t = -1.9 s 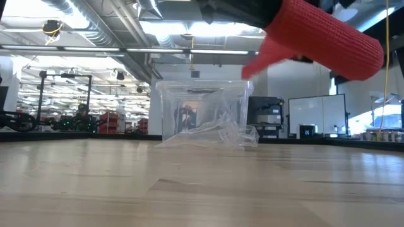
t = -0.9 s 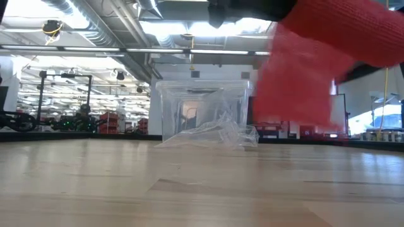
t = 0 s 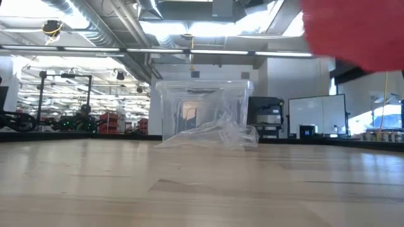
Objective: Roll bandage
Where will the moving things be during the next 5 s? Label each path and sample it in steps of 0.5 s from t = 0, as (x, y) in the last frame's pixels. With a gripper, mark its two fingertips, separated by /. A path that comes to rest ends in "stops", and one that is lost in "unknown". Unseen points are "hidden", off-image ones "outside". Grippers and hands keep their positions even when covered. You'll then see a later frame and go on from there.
red bandage roll: (360, 22) (355, 18) (362, 10) (365, 9) (367, 8) (370, 6) (371, 6) (365, 9) (357, 13) (342, 8) (342, 9)
robot's right gripper: outside/(362, 13) outside/(372, 18) outside/(349, 19) outside/(345, 22) outside/(336, 24) (366, 2)/(343, 17) outside/(377, 2) outside outside outside outside

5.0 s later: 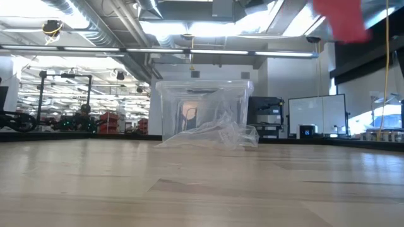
red bandage roll: (342, 9) (330, 13) (317, 17) (308, 19) (304, 20) (304, 19) (308, 19) (317, 16) (322, 14) (325, 13) hidden
robot's right gripper: outside outside outside outside outside outside/(309, 20) (347, 32)/(320, 54) (347, 30)/(324, 48) (344, 18)/(328, 29) outside outside

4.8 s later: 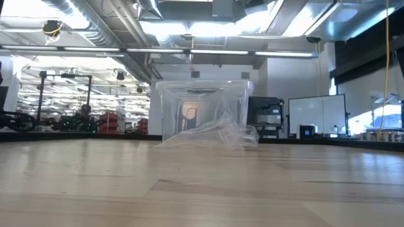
red bandage roll: hidden hidden hidden hidden (321, 4) (312, 7) (303, 9) hidden hidden hidden hidden
robot's right gripper: outside outside outside outside (325, 5)/(325, 5) (321, 10)/(309, 28) outside/(289, 16) outside (370, 6)/(335, 26) outside outside

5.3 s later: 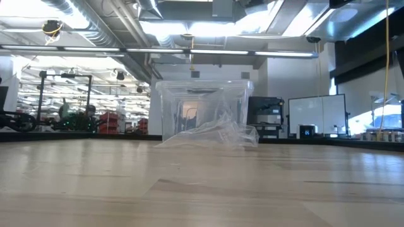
red bandage roll: hidden hidden hidden (346, 2) (323, 8) (335, 61) (340, 149) (336, 148) (333, 148) stops
robot's left gripper: outside outside outside outside outside (323, 53)/(325, 52) (321, 146)/(324, 146) (309, 153)/(322, 153) (299, 97)/(318, 96) (268, 141)/(283, 142) (270, 145)/(285, 144)
robot's right gripper: outside outside outside outside outside (307, 49)/(302, 60) (313, 142)/(309, 141) (308, 147)/(305, 145) (309, 147)/(305, 145) (304, 141)/(299, 136) (305, 141)/(299, 136)

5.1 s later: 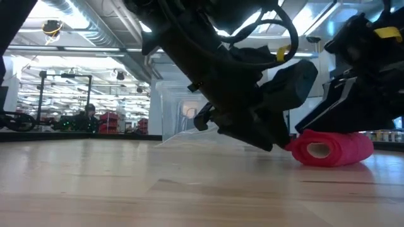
red bandage roll: (331, 148) (341, 145) (336, 146) (330, 147) stops
clear plastic bag: (213, 132) (213, 132) (213, 132) (213, 132) (213, 132) (213, 132) (213, 132) (216, 132) (219, 131) (220, 106) (221, 65)
robot's left gripper: (271, 146)/(286, 145) (273, 145)/(288, 145) (274, 146)/(289, 146) (296, 105)/(313, 101) (293, 150)/(310, 150) (262, 79)/(273, 78) (203, 104)/(210, 111) (199, 151)/(205, 153) (137, 104)/(141, 103) (123, 138)/(132, 137) (120, 122)/(125, 119)
robot's right gripper: (307, 138)/(300, 133) (306, 102)/(297, 102) (360, 61)/(338, 68) (334, 116)/(325, 116) (320, 140)/(316, 137) (329, 134)/(321, 132) (321, 107)/(315, 109) (280, 89)/(282, 92) (252, 70)/(241, 78) (232, 141)/(217, 129) (227, 131)/(227, 130)

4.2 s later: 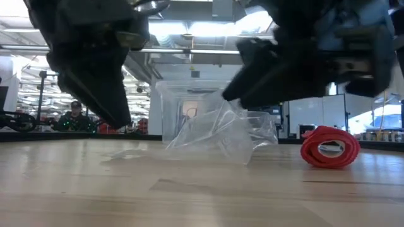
clear plastic bag: (220, 131) (221, 90) (221, 49) (226, 12) (236, 2) (235, 3) (226, 6) (218, 28) (221, 54) (227, 52) (249, 53)
robot's left gripper: (124, 128)/(130, 126) (120, 142)/(128, 142) (126, 74)/(127, 65) outside outside outside outside (186, 7)/(186, 7) (198, 38)/(198, 38) (200, 29)/(200, 29) (207, 23)/(211, 18)
robot's right gripper: (239, 108)/(224, 101) (226, 156)/(221, 150) (230, 78)/(230, 78) outside outside outside outside outside outside/(220, 4) (218, 12)/(217, 13) (232, 20)/(232, 20)

